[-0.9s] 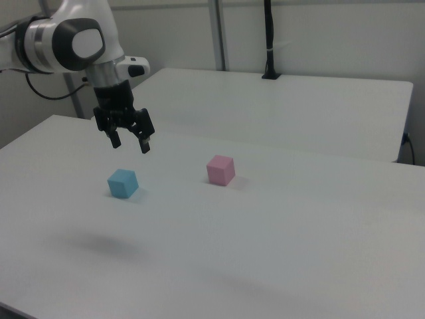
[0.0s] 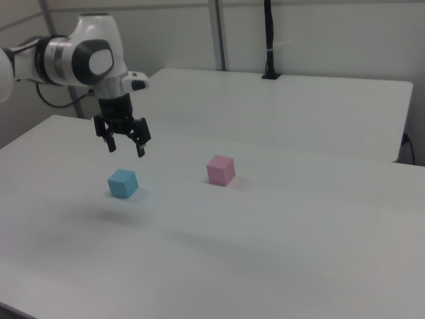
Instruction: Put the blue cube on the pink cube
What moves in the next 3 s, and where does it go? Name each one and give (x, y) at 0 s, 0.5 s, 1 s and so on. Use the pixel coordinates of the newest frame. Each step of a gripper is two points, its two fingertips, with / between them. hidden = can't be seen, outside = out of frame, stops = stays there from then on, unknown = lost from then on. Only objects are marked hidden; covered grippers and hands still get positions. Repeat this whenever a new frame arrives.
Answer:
blue cube: (123, 183) (128, 175) (134, 166) (150, 158) (199, 151) (211, 151) (217, 153)
gripper: (142, 156)/(115, 152) (131, 179)/(106, 176) (132, 182)/(112, 181) (162, 150)/(147, 148) (212, 147)/(196, 145) (220, 150)/(204, 149) (223, 151)/(207, 149)

